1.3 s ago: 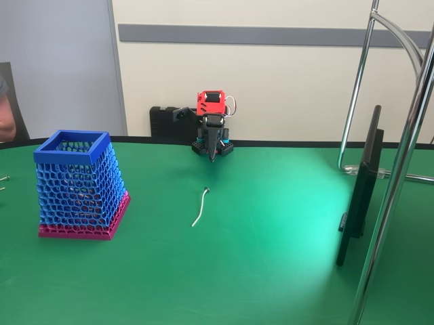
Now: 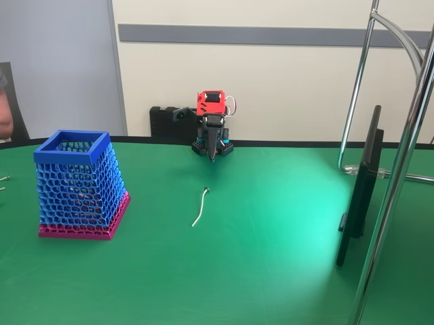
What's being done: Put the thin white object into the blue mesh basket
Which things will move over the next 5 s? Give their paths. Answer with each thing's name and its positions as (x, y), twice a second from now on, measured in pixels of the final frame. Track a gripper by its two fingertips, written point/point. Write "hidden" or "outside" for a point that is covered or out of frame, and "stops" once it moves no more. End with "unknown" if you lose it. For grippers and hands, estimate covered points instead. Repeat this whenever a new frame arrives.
gripper: (211, 163)/(211, 163) (212, 165)/(212, 165) (211, 162)/(211, 162) (210, 156)/(210, 156) (208, 159)/(208, 159) (209, 171)/(209, 171) (204, 183)/(209, 185) (201, 189)/(207, 191) (202, 192)/(208, 194) (202, 194)/(208, 197) (202, 194)/(202, 195)

